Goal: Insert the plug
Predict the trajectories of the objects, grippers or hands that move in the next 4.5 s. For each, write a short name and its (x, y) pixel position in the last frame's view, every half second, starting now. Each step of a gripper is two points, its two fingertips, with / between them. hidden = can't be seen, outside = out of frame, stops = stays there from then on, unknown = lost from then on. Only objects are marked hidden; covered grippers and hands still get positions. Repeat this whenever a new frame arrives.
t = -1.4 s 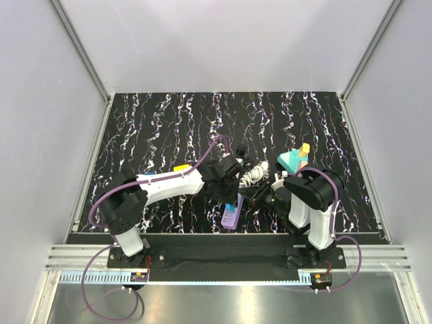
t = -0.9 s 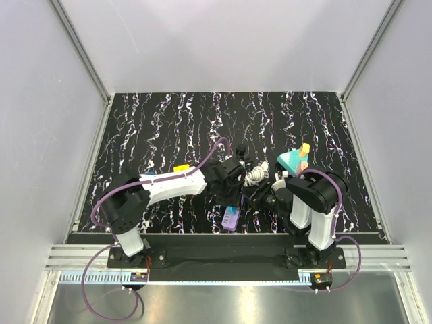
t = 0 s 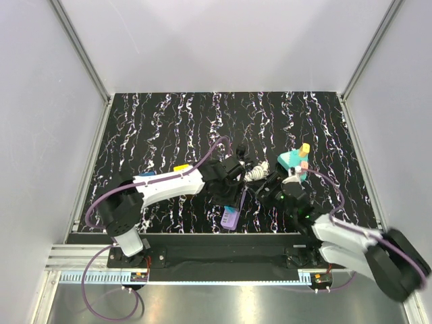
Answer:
light blue plug adapter: (231, 202) (231, 202) (231, 202) (234, 204) (245, 209) (241, 207) stops
left gripper: (236, 207)/(225, 204) (237, 203)/(225, 200) (207, 186)/(198, 187) (192, 186)/(185, 188) (192, 187)/(185, 189) (192, 187)/(185, 189) (193, 186)/(183, 189) (194, 185)/(182, 188) (197, 180)/(181, 187) (189, 169)/(168, 188)
right gripper: (248, 189)/(257, 181) (262, 190)/(268, 180) (251, 185)/(254, 176) (230, 192)/(231, 187) (240, 206)/(249, 207) (238, 200)/(244, 199) (240, 199)/(246, 201) (240, 201)/(245, 205) (236, 195)/(246, 198) (271, 186)/(261, 169)

